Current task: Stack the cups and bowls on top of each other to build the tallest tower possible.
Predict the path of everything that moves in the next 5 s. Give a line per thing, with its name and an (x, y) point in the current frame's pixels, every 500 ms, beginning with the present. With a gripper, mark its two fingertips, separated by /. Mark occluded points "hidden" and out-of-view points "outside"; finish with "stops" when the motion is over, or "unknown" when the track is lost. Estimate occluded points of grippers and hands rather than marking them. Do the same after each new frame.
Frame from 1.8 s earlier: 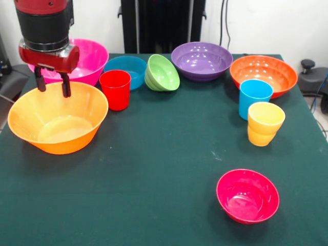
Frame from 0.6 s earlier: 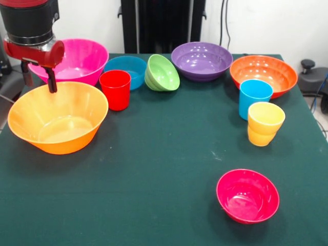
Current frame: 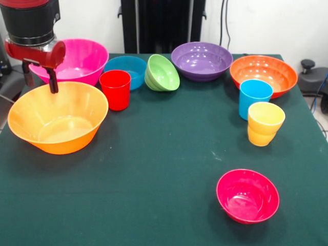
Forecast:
gripper: (54, 93)/(37, 89) (53, 93)/(36, 89) (48, 92)/(31, 88) (48, 92)/(31, 88) (53, 95)/(37, 91) (57, 97)/(41, 93) (57, 97)/(41, 93) (55, 97)/(39, 93) (48, 95)/(33, 91) (48, 95)/(32, 91) (45, 94)/(30, 90)

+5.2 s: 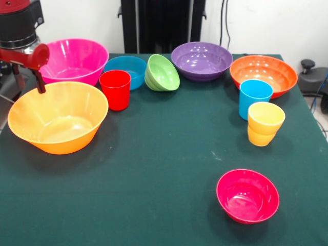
gripper: (42, 93)/(27, 89) (36, 91)/(21, 86) (36, 91)/(21, 86) (42, 94)/(27, 89) (50, 98)/(36, 94) (50, 98)/(36, 94) (55, 100)/(42, 97) (63, 103)/(49, 100) stops

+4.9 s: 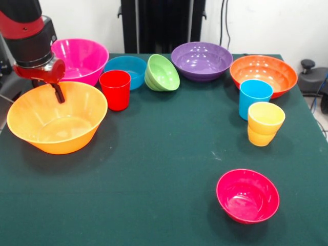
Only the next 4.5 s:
large yellow-orange bowl: (57, 117) (57, 117) (57, 117) (57, 117) (57, 117) (62, 116) (67, 116) (68, 116) (68, 112) (70, 107)
gripper: (62, 103)/(48, 100) (62, 103)/(47, 101) (62, 103)/(47, 101) (62, 103)/(47, 101) (62, 103)/(47, 101) (59, 103)/(49, 102) (50, 104)/(48, 104) (50, 104)/(48, 104) (40, 99)/(40, 99) (36, 93)/(36, 93)

